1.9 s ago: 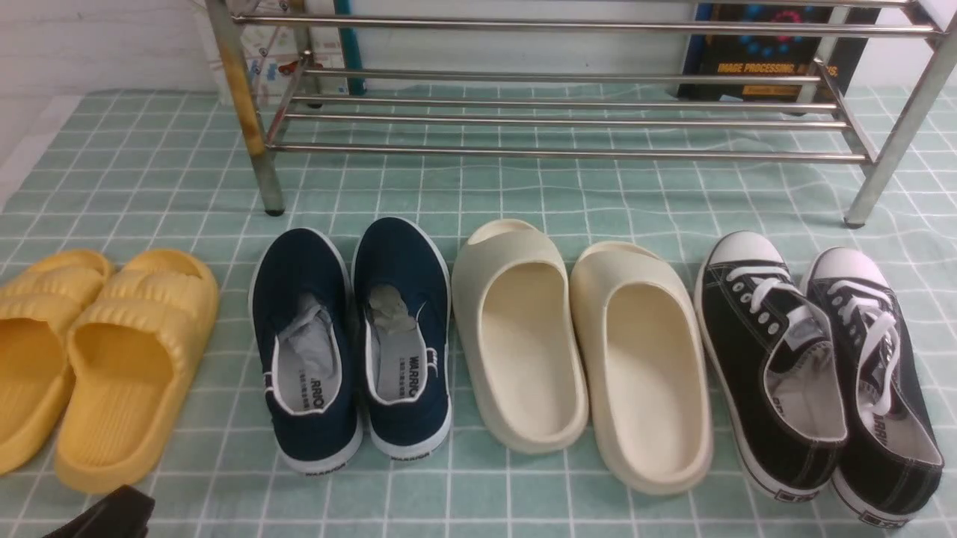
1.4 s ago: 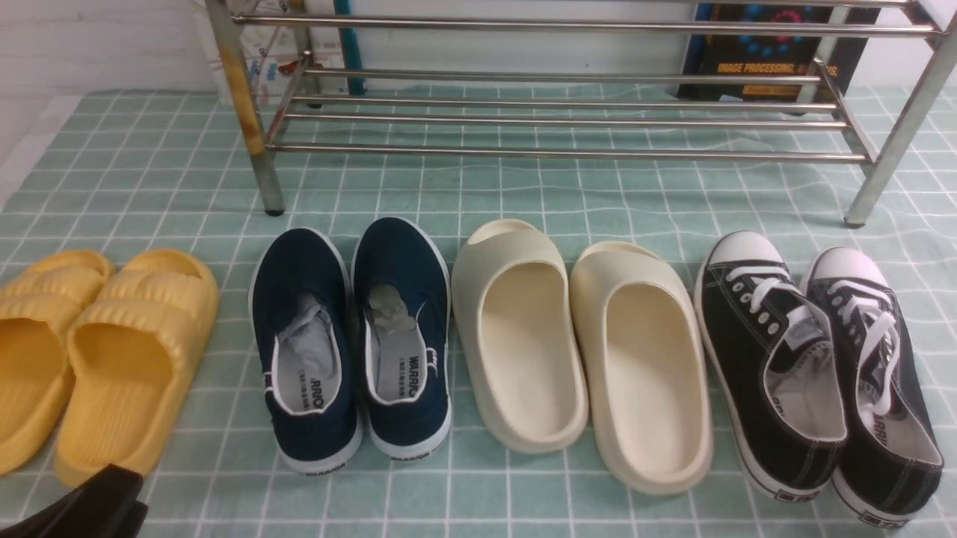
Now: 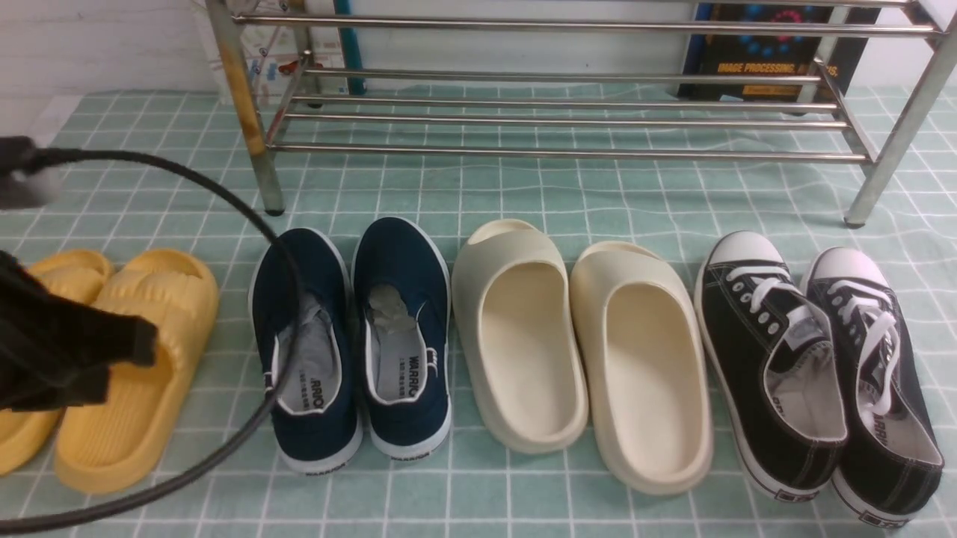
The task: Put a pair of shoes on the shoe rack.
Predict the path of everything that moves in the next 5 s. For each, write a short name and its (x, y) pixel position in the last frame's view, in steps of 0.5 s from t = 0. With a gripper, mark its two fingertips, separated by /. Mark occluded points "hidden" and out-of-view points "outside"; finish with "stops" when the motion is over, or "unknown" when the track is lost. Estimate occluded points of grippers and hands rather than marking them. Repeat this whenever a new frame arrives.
navy canvas slip-on shoe: (307, 348) (307, 348) (308, 348) (278, 296) (334, 198) (343, 162) (351, 120) (360, 102) stops
robot's left gripper: (90, 374)/(94, 374) (239, 397)/(307, 384) (284, 404)/(312, 397) (243, 323)/(247, 322) (310, 200)/(314, 199) (323, 165)/(327, 164) (338, 144)/(341, 143) (349, 132)/(352, 131) (342, 118)/(358, 113) (300, 61)/(324, 56) (379, 185)/(379, 185)

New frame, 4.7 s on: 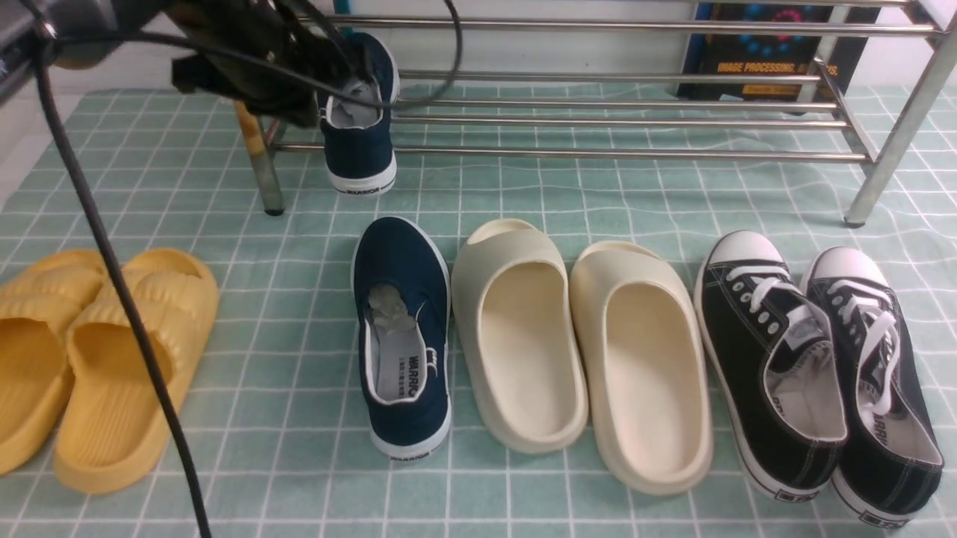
navy canvas slip-on shoe: (402, 336) (402, 336) (402, 336) (402, 336) (403, 336) (403, 336) (412, 309) (452, 171) (456, 124) (445, 168) (449, 168)
cream slipper: (519, 335) (519, 335) (519, 335) (519, 335) (519, 335) (519, 335) (516, 333) (504, 327) stops
robot's left gripper: (332, 111)/(332, 111) (360, 174)/(360, 174) (346, 160)/(346, 160) (295, 98)/(340, 90) (281, 109)/(328, 101) (346, 396)/(382, 393) (378, 398)/(415, 392) (397, 269)/(399, 268) (397, 186)/(399, 185) (405, 197)/(406, 197) (388, 234)/(390, 234)

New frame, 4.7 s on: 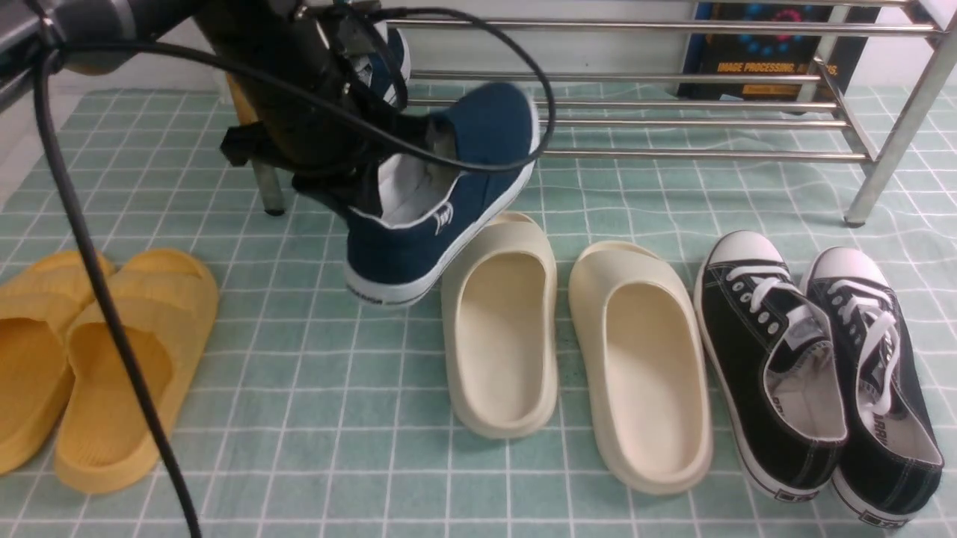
navy canvas slip-on shoe: (443, 194) (453, 150) (458, 114) (445, 110) (432, 105) (429, 105) (429, 105) (434, 102) stops
robot's left gripper: (397, 207)/(398, 207) (417, 193)/(418, 193) (446, 144)/(447, 144) (417, 117)/(418, 117) (414, 100)/(426, 95) (405, 84)/(429, 72) (386, 94)/(386, 94) (440, 140)/(440, 140) (438, 134)/(446, 131) outside (24, 134)/(36, 133)

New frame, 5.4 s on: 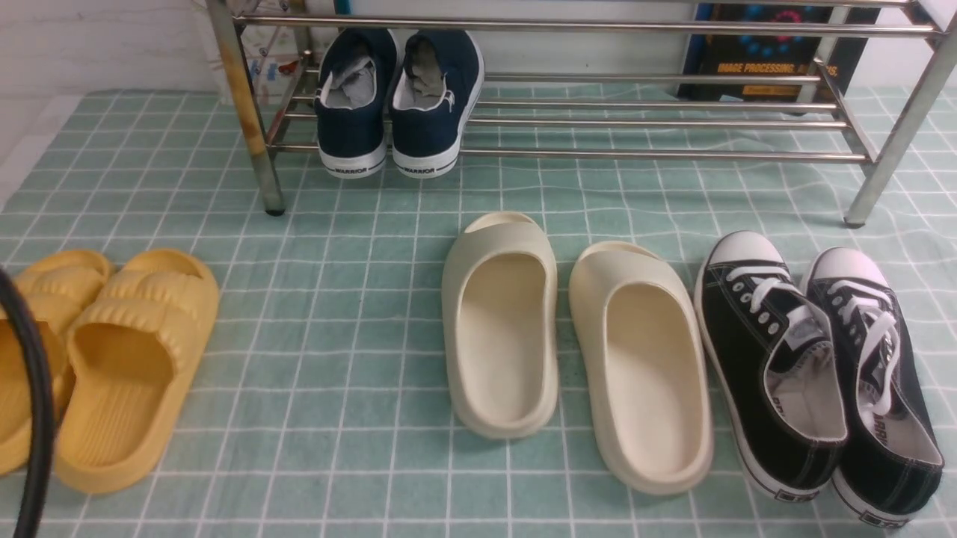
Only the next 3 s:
robot's left gripper: outside outside outside (39, 537)/(39, 537) outside stops

